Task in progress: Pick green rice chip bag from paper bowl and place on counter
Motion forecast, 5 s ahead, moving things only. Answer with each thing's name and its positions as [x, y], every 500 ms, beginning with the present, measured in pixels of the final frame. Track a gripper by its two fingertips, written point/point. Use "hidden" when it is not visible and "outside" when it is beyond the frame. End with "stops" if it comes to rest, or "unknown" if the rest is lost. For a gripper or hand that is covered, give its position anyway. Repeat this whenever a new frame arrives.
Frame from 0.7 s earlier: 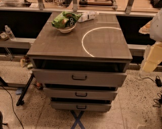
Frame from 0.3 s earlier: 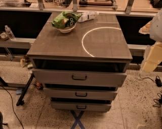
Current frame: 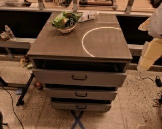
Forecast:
yellow-fingered robot gripper: [141, 70]/[139, 64] [126, 57]/[126, 52] [118, 51]/[118, 47] [112, 49]/[112, 46] [102, 46]/[102, 42] [90, 42]/[90, 38] [80, 36]/[80, 32] [70, 32]/[71, 28] [65, 30]/[66, 25] [63, 28]/[64, 23] [63, 26]/[63, 22]

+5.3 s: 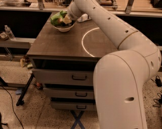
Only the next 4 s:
green rice chip bag: [64, 19] [62, 20] [61, 18] [65, 16] [74, 17] [86, 23] [90, 28] [90, 30] [90, 30]
white paper bowl: [64, 25] [62, 26] [61, 27] stops
yellow-fingered robot gripper: [63, 24]/[63, 21] [62, 23]/[62, 21] [63, 21]/[63, 19] [67, 18]/[67, 16] [76, 18]/[76, 16] [87, 24]/[87, 22] [91, 28]/[91, 26] [92, 32]/[92, 28] [93, 38]/[93, 30]

